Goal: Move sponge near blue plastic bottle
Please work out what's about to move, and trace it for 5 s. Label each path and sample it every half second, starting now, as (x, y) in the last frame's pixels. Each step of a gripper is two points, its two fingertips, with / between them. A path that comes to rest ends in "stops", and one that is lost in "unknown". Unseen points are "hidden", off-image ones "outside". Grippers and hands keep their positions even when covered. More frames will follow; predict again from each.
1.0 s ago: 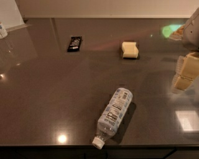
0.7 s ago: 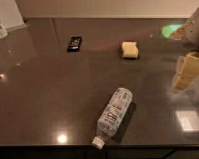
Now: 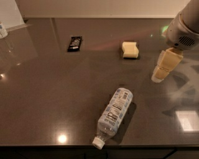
yellow sponge: (130, 50) (130, 50) (130, 50) (130, 50) (130, 50) (130, 50) (130, 50) (131, 48) (133, 46) (136, 48) (139, 53)
robot gripper: (156, 80)/(163, 34) (145, 72)/(159, 35) (139, 66)/(156, 36) (136, 63)/(153, 36) (133, 60)/(150, 37) (129, 60)/(146, 38) (128, 59)/(139, 44) (129, 57)/(134, 48) (132, 55)/(136, 47) (137, 58)/(140, 48) (142, 63)/(144, 53)

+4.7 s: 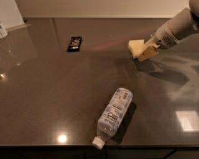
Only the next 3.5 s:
yellow sponge: (137, 49) (140, 55) (143, 63) (144, 71) (141, 79) (139, 84) (138, 90) (138, 93)
robot gripper: (139, 59)/(141, 49) (144, 65)/(145, 54) (147, 74)/(148, 62) (149, 83)/(149, 70) (146, 92)/(146, 77) (145, 97)/(144, 81) (147, 104)/(146, 77) (149, 110)/(148, 71)

